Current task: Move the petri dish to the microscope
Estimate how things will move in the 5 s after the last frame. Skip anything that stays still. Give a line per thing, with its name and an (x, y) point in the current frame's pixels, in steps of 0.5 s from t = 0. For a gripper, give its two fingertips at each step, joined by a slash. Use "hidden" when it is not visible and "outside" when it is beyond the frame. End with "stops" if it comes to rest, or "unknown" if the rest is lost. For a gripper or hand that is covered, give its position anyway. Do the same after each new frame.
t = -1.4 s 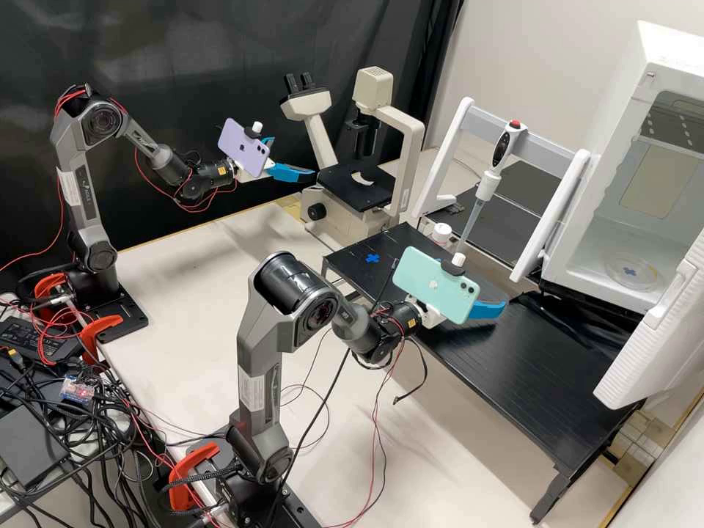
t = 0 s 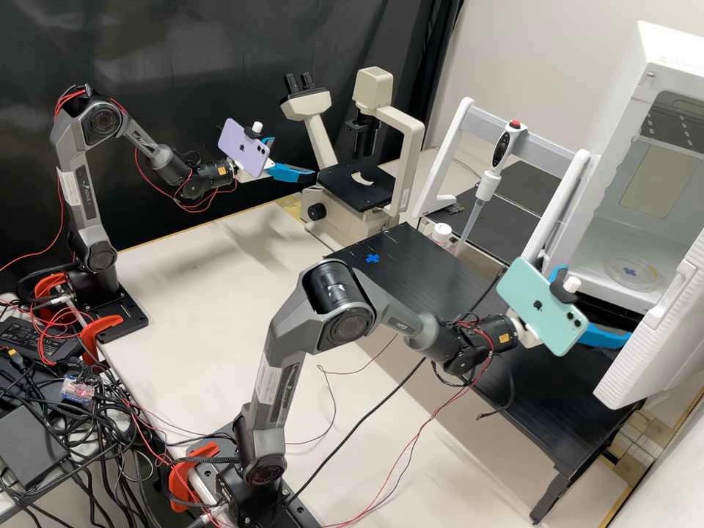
clear petri dish: (635, 273) (635, 273) (635, 273) (635, 273) (635, 273) (635, 273) hidden hidden (607, 296) (503, 248) (395, 200)
robot's right gripper: (628, 337)/(574, 275) (668, 297)/(610, 242) (672, 288)/(612, 244) (667, 284)/(617, 249) (668, 283)/(617, 249) (666, 286)/(616, 251) (667, 294)/(616, 256) (671, 307)/(619, 266) (645, 311)/(591, 265) (542, 261)/(483, 228) (432, 202)/(373, 187)

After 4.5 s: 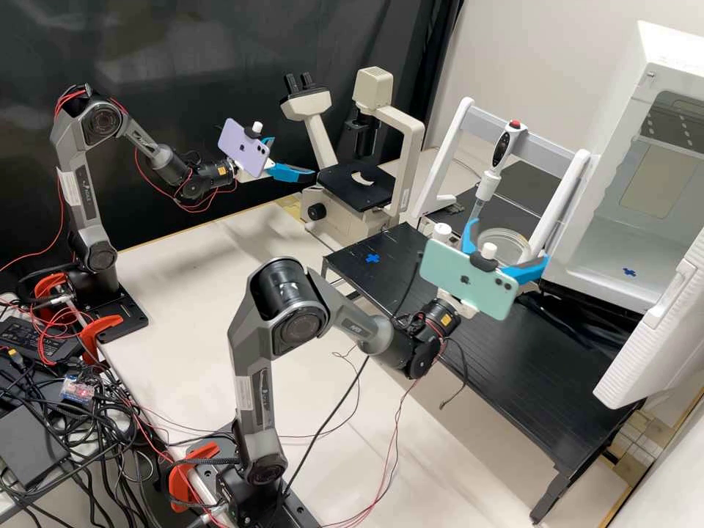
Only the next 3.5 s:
clear petri dish: (503, 248) (395, 200) hidden hidden hidden hidden hidden (362, 176)
robot's right gripper: (542, 261)/(483, 228) (432, 202)/(373, 187) (381, 179)/(327, 172) (372, 176)/(323, 172) (386, 180)/(340, 173) (388, 180)/(344, 170) (389, 186)/(335, 174) (378, 197)/(322, 186)

